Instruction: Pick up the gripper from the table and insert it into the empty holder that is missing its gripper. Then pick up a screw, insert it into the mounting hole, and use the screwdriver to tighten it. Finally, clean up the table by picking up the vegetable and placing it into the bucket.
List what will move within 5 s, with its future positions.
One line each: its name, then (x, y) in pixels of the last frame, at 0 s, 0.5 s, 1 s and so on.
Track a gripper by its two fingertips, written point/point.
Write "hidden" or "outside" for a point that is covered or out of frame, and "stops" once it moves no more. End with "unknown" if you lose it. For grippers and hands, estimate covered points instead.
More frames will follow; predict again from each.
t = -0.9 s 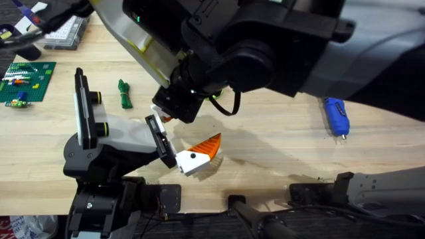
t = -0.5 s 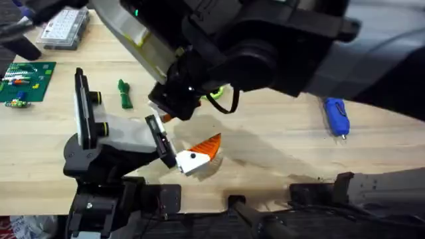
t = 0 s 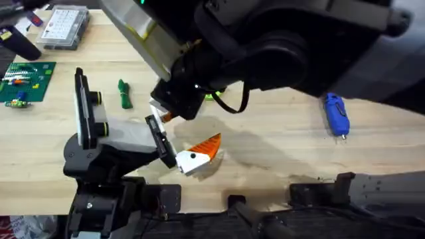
right gripper: (179, 110)/(187, 100) (179, 111)/(187, 101) (178, 111)/(186, 101) (177, 112)/(185, 102) (177, 111)/(185, 101) (178, 111)/(186, 101) (179, 111)/(188, 101) (178, 111)/(188, 99) (167, 110)/(189, 90) (164, 110)/(189, 87) (173, 100)/(198, 78)

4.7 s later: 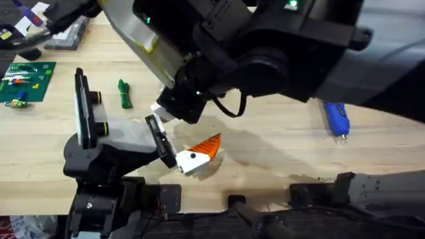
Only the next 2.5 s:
orange gripper finger: hidden hidden (172, 100) (157, 95) (143, 90) (134, 86)
left gripper: (197, 105)/(220, 133) (195, 99)/(218, 126) (189, 94)/(214, 118) (173, 86)/(200, 104) (156, 79)/(187, 91) (146, 75)/(179, 82)
right gripper: (163, 110)/(189, 87) (179, 93)/(204, 71) (199, 79)/(224, 59) (235, 76)/(260, 61) (270, 73)/(296, 62) (292, 71)/(318, 63)

